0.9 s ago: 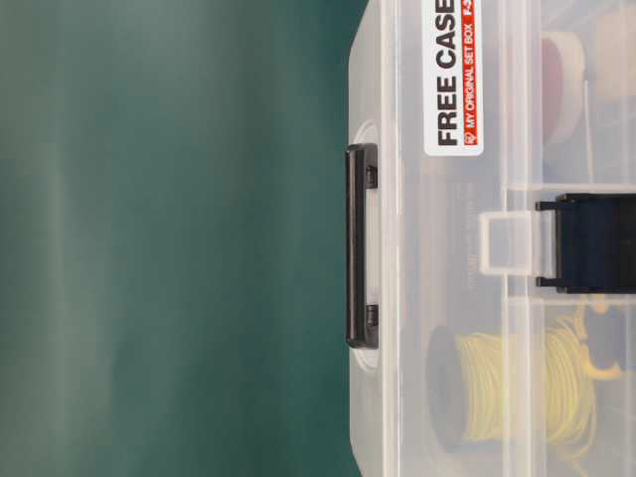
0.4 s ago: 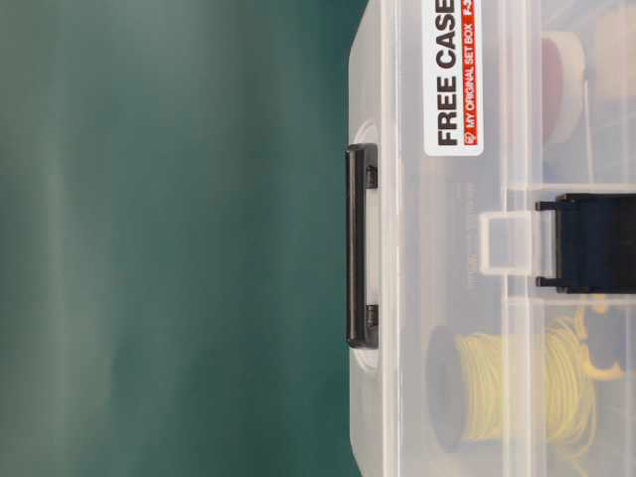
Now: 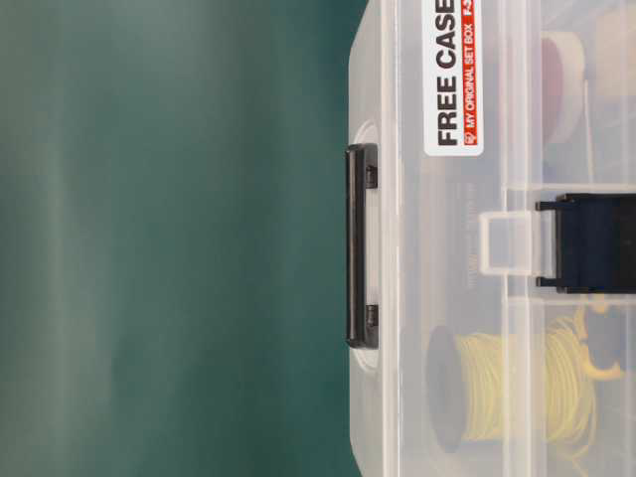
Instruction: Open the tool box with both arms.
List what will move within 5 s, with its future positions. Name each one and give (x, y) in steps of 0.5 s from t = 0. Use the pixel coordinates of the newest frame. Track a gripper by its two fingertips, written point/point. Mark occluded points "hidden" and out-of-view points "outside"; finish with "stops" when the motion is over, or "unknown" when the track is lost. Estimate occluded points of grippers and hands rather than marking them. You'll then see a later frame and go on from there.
translucent toolbox lid: (435, 241) (435, 241) (436, 242) (436, 243) (436, 242) (423, 241) (365, 241) (355, 241) (325, 242) (309, 245) (313, 247)

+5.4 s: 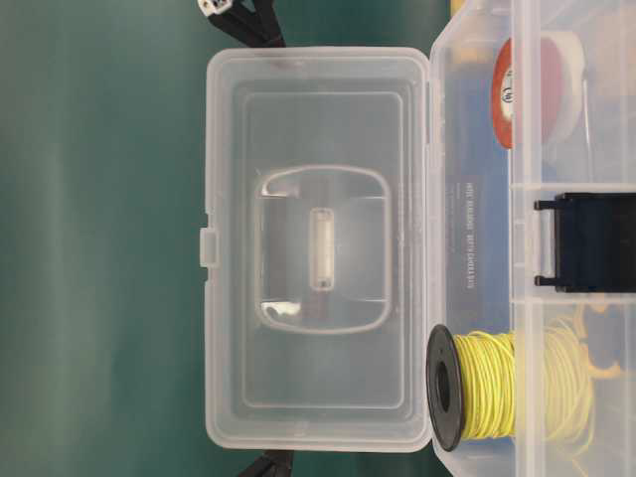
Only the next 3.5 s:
translucent toolbox lid: (318, 249) (332, 249) (350, 250) stops
left gripper: (281, 54)/(272, 53) (288, 52)/(280, 54) outside (280, 15)/(272, 22) (289, 11)/(281, 17) outside outside outside
right gripper: (290, 445)/(278, 445) (302, 450)/(292, 447) outside outside outside outside outside outside

